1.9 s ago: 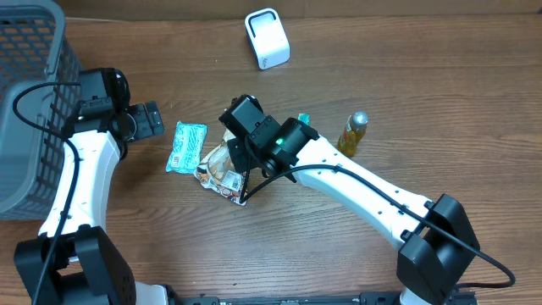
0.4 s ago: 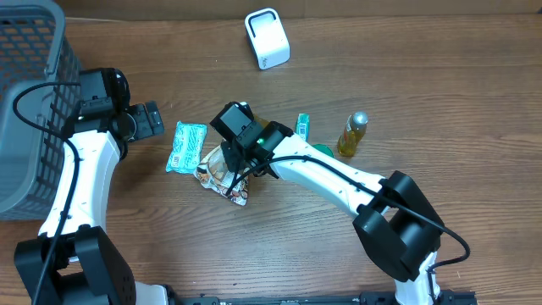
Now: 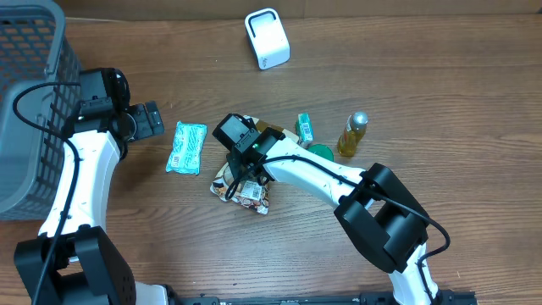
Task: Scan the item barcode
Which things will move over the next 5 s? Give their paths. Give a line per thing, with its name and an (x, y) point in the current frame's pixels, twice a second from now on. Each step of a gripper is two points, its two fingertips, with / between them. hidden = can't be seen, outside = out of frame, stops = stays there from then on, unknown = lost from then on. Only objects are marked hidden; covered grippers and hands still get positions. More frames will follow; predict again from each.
beige and brown snack pouch: (252, 164) (252, 164) (261, 168) (265, 168) (262, 169) (258, 169) (253, 168) (246, 167) (236, 167) stops
robot's right gripper: (249, 166)/(249, 166) (247, 157)/(248, 156) (261, 174)/(262, 173) (255, 178)/(257, 177) (243, 180)/(247, 179) (270, 167)/(287, 163) (257, 178)/(273, 175) (242, 170)/(258, 167) (228, 175)/(246, 172) (227, 169)/(248, 165) (241, 176)/(266, 171)

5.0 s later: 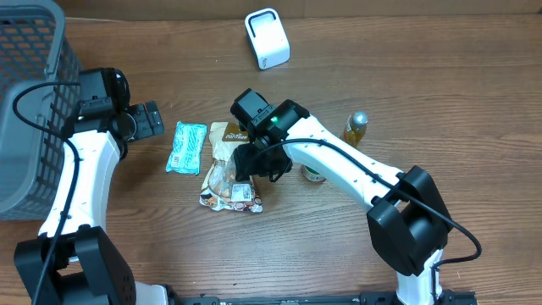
robot's right gripper: (241, 176)/(266, 171) (245, 179)/(269, 174) (251, 185)/(275, 180) (255, 186)/(272, 182) (236, 197)/(257, 191) (234, 209)/(252, 202) (243, 167)/(243, 167) (239, 161)/(239, 161) (241, 167)/(241, 167) (245, 173)/(245, 173) (242, 169)/(242, 169)

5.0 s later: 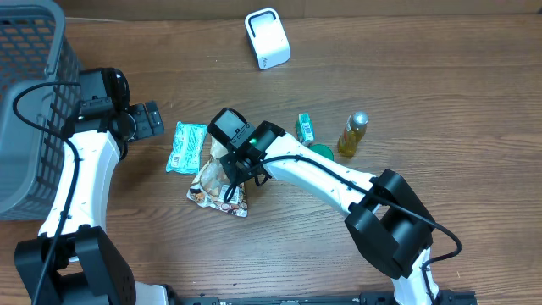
robot's right gripper: (242, 169)/(242, 169) (238, 166)/(238, 166) (241, 170)/(241, 170) (243, 173)/(243, 173) (233, 158)/(234, 157) (243, 178)/(246, 177) (228, 161)/(238, 156) (287, 139)/(329, 133) (301, 149)/(343, 149) (300, 156)/(340, 156) (304, 162)/(338, 162)

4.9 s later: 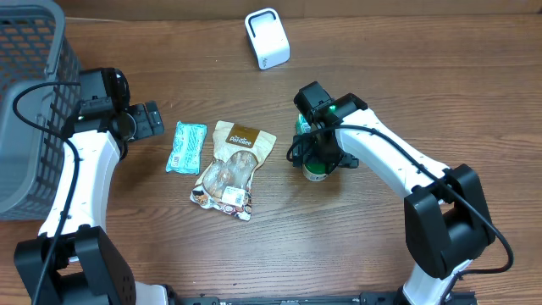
white jar with green lid: (318, 163) (311, 165) (303, 167) (291, 169) stops
robot's right gripper: (303, 162)/(339, 162) (304, 162)/(334, 162) (285, 172)/(313, 170) (272, 169)/(311, 166) (274, 157)/(312, 159) (275, 156)/(309, 162) (283, 160)/(311, 172) (286, 162)/(308, 170) (284, 167)/(308, 165) stops

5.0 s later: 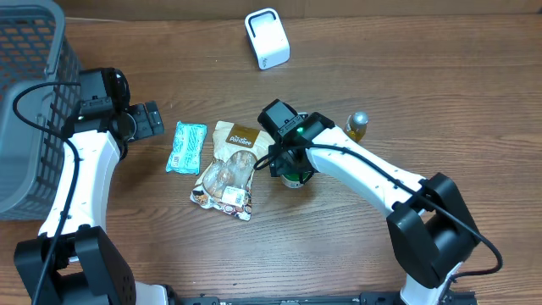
white jar with green lid: (295, 171) (294, 171) (294, 171) (294, 171) (294, 173) (295, 175) (295, 175) (299, 180) (283, 177) (274, 178) (268, 180)
robot's right gripper: (281, 167)/(312, 163) (280, 173)/(309, 171) (280, 174)/(309, 172) (280, 173)/(308, 173) (284, 174)/(308, 175) (283, 178)/(312, 176) (283, 178)/(310, 177) (289, 181)/(313, 180) (268, 170)/(293, 177) (255, 175)/(278, 187) (254, 175)/(277, 187)

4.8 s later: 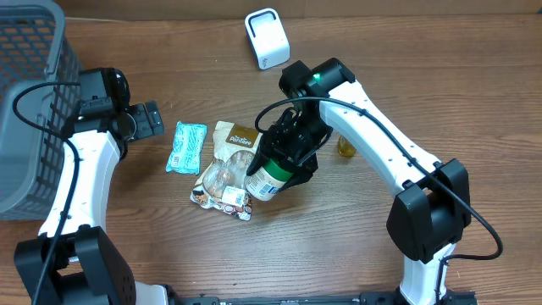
white jar with green lid: (268, 180) (268, 180) (268, 180) (268, 180) (268, 180) (268, 180) (266, 161) (259, 114) (252, 68) (248, 30) (251, 9)
robot's right gripper: (254, 175)/(277, 187) (254, 175)/(277, 187) (254, 176)/(277, 188) (254, 176)/(277, 188) (254, 176)/(277, 188) (254, 176)/(277, 188) (253, 174)/(276, 186) (255, 142)/(278, 147) (240, 79)/(262, 79) (244, 31)/(267, 22) (247, 20)/(269, 11)

